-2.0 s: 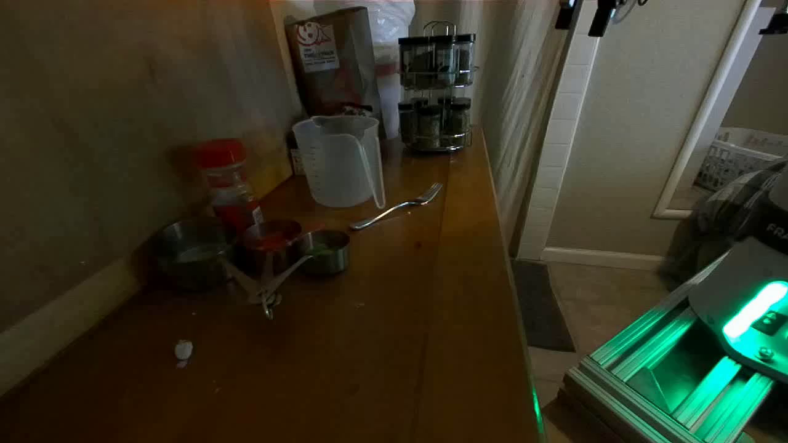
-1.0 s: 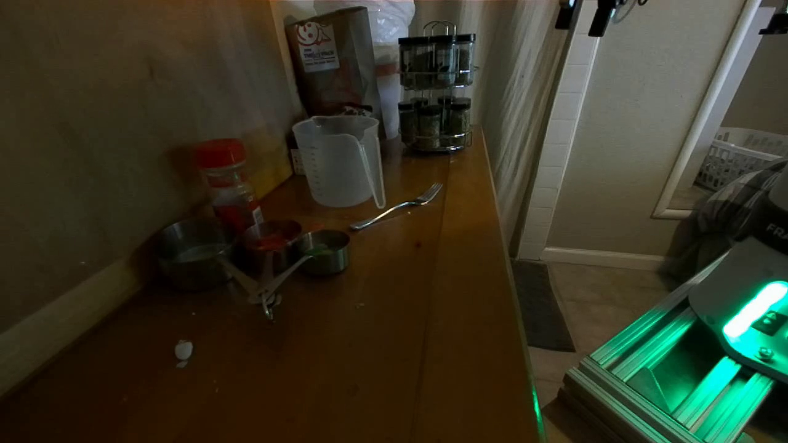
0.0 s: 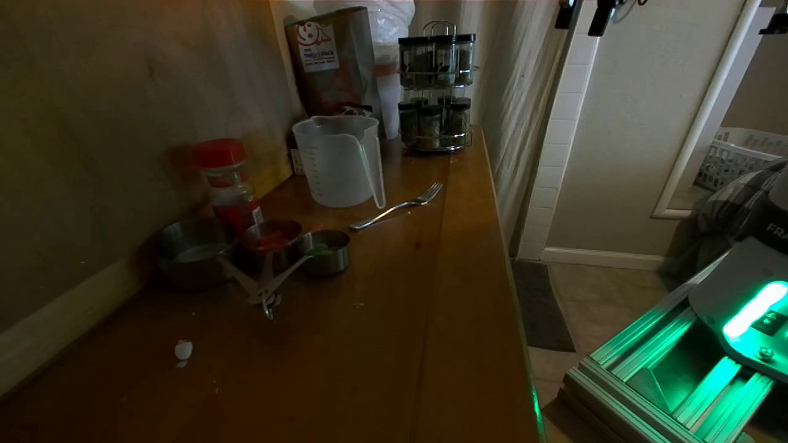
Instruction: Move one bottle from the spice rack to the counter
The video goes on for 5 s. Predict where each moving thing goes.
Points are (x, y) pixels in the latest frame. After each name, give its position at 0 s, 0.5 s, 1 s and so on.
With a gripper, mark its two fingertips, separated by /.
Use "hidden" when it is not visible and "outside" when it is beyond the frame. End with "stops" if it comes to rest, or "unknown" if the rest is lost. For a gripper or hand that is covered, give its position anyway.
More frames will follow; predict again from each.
black robot gripper: (561, 28)/(595, 34) outside outside outside outside outside (559, 25)/(568, 34) (558, 25)/(567, 34) (551, 24)/(560, 33) (515, 18)/(521, 24) (492, 22)/(493, 30)

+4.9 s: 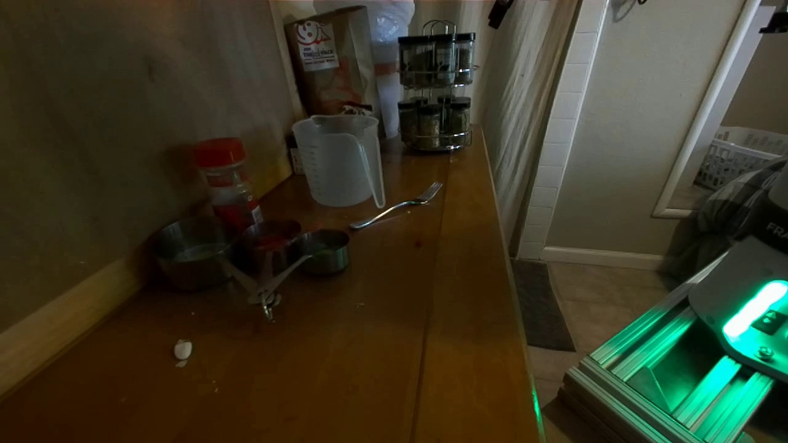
glass spice bottle with black lid: (464, 59) (464, 59) (464, 59) (464, 59) (463, 59) (463, 59) (461, 59) (461, 59) (461, 59) (462, 51) (465, 36)
black robot gripper: (492, 20)/(494, 28) (489, 34)/(488, 42) (487, 39)/(485, 46) (480, 39)/(477, 47) (471, 39)/(467, 47) (464, 39)/(460, 47) (471, 41)/(468, 50) (467, 43)/(463, 50) (462, 43)/(460, 48) (463, 37)/(460, 42) (464, 22)/(462, 27)

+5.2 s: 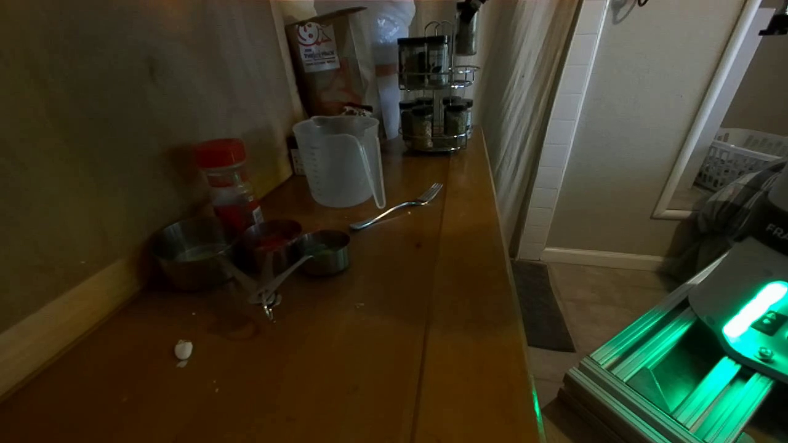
glass spice bottle with black lid: (467, 28) (474, 6) (468, 16) (463, 44) (466, 75) (465, 115) (456, 127) (454, 125) (452, 126) (452, 134) (449, 139)
black robot gripper: (465, 14)/(463, 18) outside (462, 5)/(463, 9) (460, 23)/(464, 29) (458, 55)/(465, 65) (459, 103)/(461, 111) (451, 119)/(449, 125) (448, 116)/(445, 123) (446, 117)/(442, 123) (446, 123)/(441, 130) (444, 125)/(437, 134)

